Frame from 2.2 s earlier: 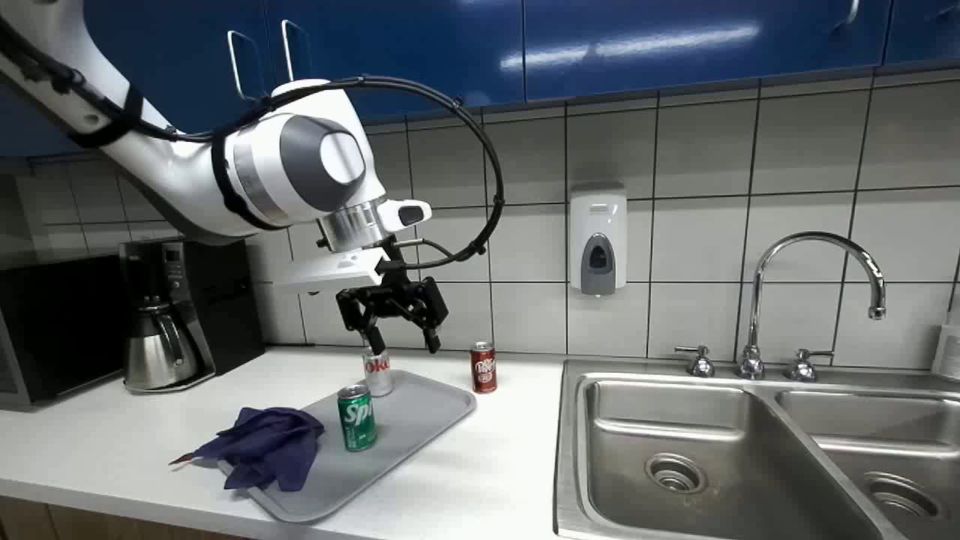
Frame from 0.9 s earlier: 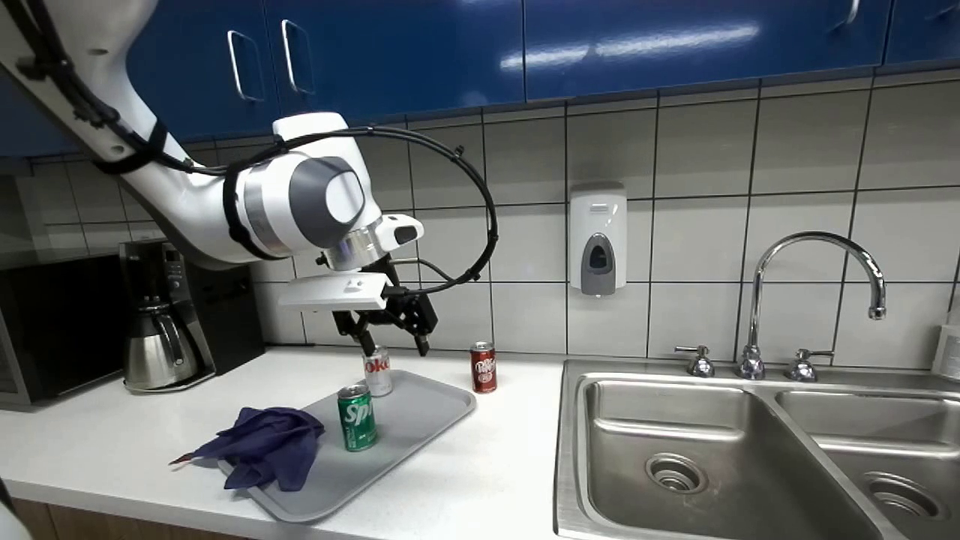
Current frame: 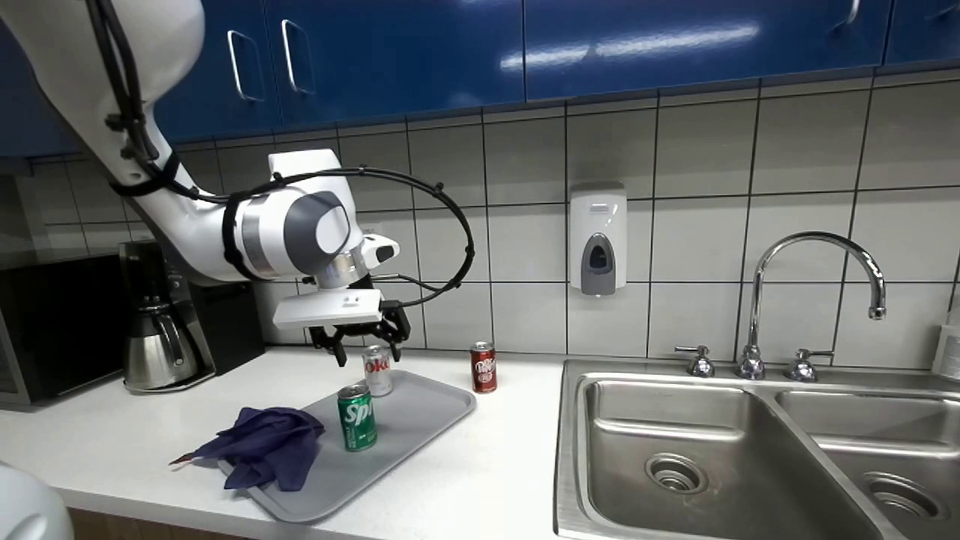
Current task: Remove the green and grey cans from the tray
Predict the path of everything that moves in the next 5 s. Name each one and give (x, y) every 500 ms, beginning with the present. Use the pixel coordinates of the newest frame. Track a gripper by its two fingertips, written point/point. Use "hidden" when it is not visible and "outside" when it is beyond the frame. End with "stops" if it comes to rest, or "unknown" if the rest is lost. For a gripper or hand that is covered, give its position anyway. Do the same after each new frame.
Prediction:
green Sprite can: (357, 417) (357, 417) (357, 417) (357, 417) (357, 417) (357, 417) (356, 417) (355, 417) (357, 412) (364, 406) (374, 399)
gripper: (397, 357)/(346, 364) (381, 372)/(330, 381) (376, 390)/(325, 401) (379, 393)/(330, 404) (378, 394)/(330, 405) (376, 395)/(327, 406) (373, 398)/(331, 409) (369, 401)/(338, 410) (372, 398)/(340, 407) (376, 383)/(345, 391) (388, 379)/(356, 386)

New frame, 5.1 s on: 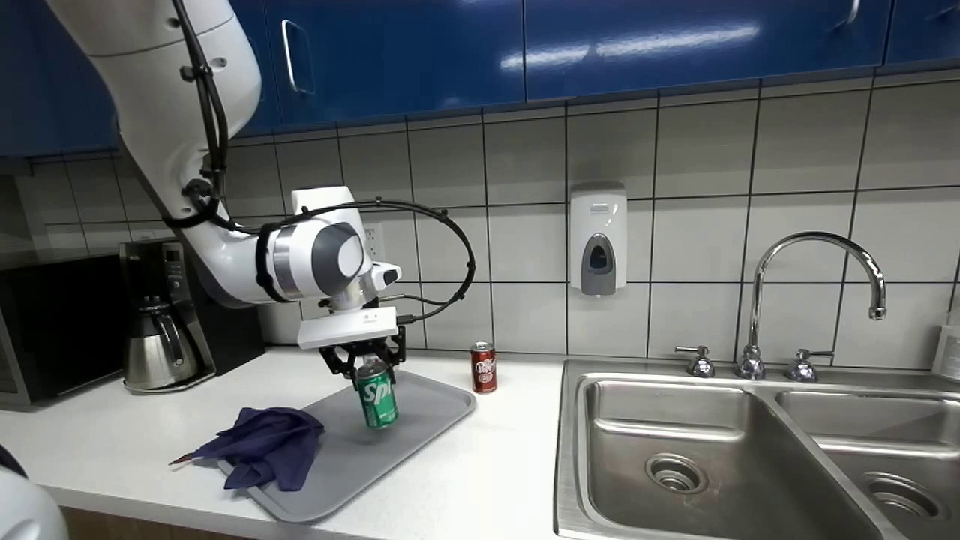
green Sprite can: (377, 397) (395, 401) (414, 405) (430, 410) (432, 423) (435, 435) (437, 443) stops
gripper: (391, 380)/(360, 387) (414, 381)/(382, 387) (436, 386)/(403, 392) (448, 395)/(414, 400) (452, 405)/(418, 409) (455, 419)/(420, 423) (454, 429)/(419, 433) (465, 422)/(413, 428) (469, 402)/(418, 409) (455, 379)/(406, 386) (438, 363)/(389, 370)

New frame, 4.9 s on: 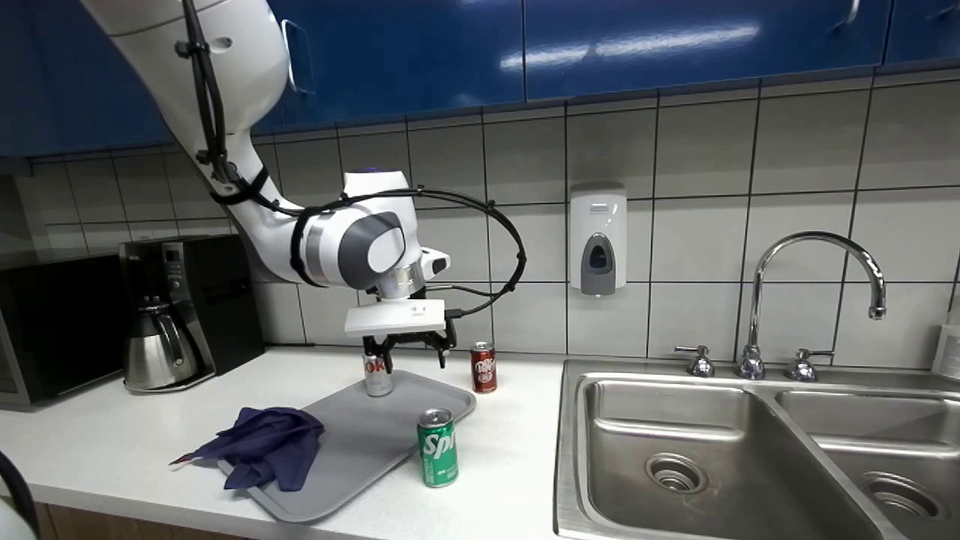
gripper: (441, 365)/(392, 371) (433, 361)/(384, 367) (431, 370)/(382, 377) (423, 375)/(374, 383) (418, 372)/(370, 380) (413, 369)/(368, 377) (409, 367)/(366, 376) (405, 367)/(362, 376) (401, 368)/(360, 376) stops

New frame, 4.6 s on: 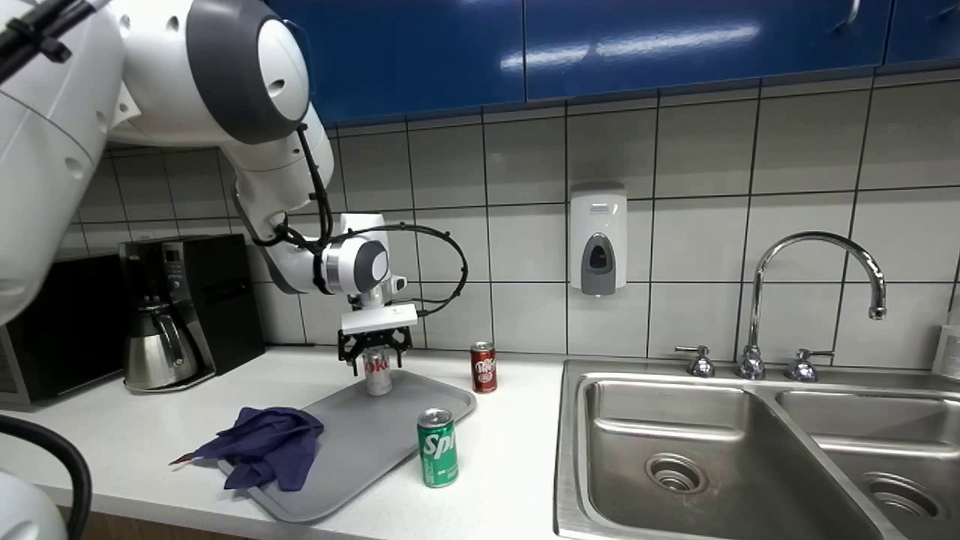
grey Diet Coke can: (378, 370) (378, 370) (378, 370) (378, 370) (378, 370) (378, 369) (370, 364) (357, 362) (342, 363) (326, 365) (313, 367)
gripper: (398, 365)/(358, 374) (396, 364)/(358, 373) (393, 368)/(361, 376) (391, 370)/(365, 376) (392, 370)/(366, 376) (392, 367)/(366, 373) (385, 364)/(358, 370) (372, 360)/(345, 366) (356, 361)/(329, 368) (339, 363)/(311, 371) (328, 364)/(301, 373)

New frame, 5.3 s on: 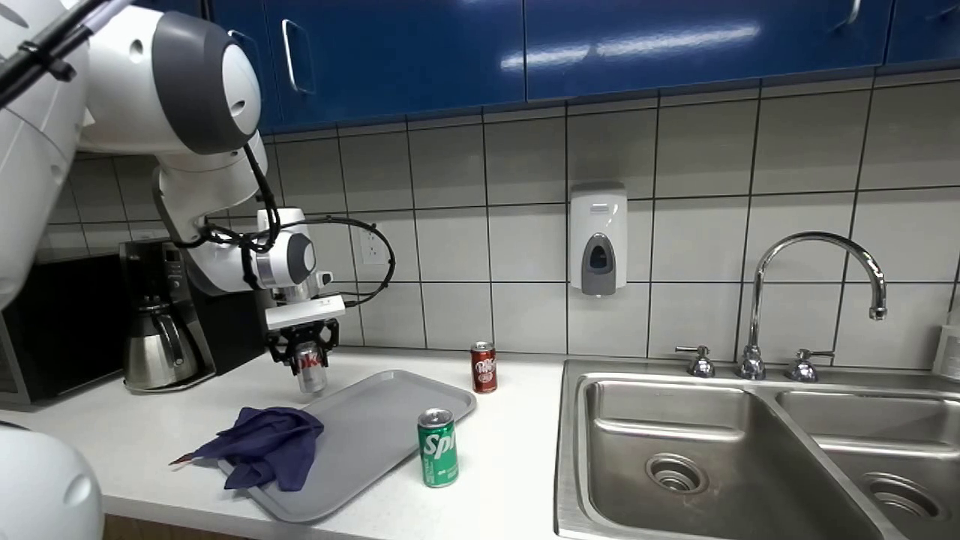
gripper: (325, 365)/(298, 373) (319, 366)/(291, 375) (315, 374)/(288, 384) (316, 375)/(284, 386) (320, 370)/(279, 384) (323, 359)/(282, 373) (325, 351)/(284, 365) (330, 345)/(287, 360) (338, 344)/(294, 358) (343, 341)/(298, 355) (352, 340)/(307, 352)

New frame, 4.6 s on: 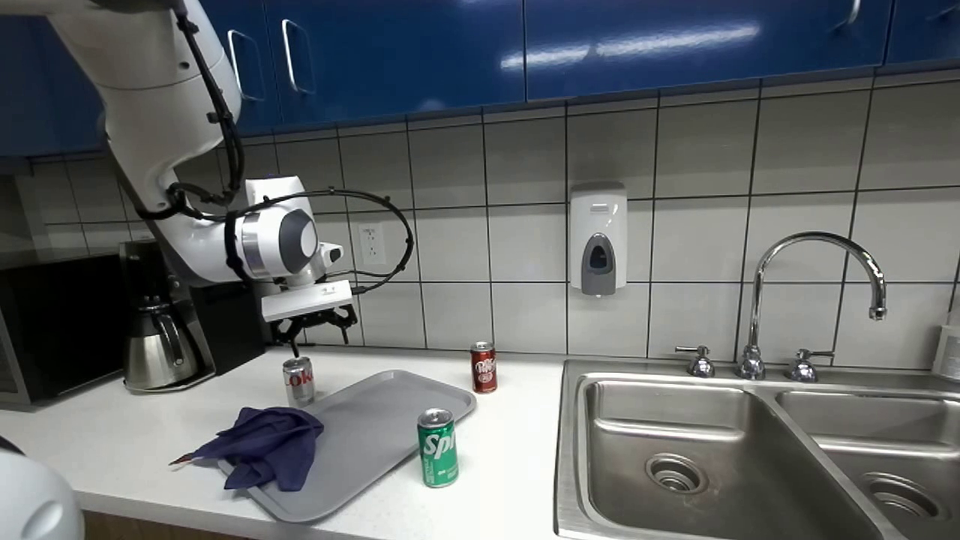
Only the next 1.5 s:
gripper: (344, 341)/(300, 354) (357, 344)/(312, 355) (380, 360)/(332, 372) (385, 364)/(336, 376)

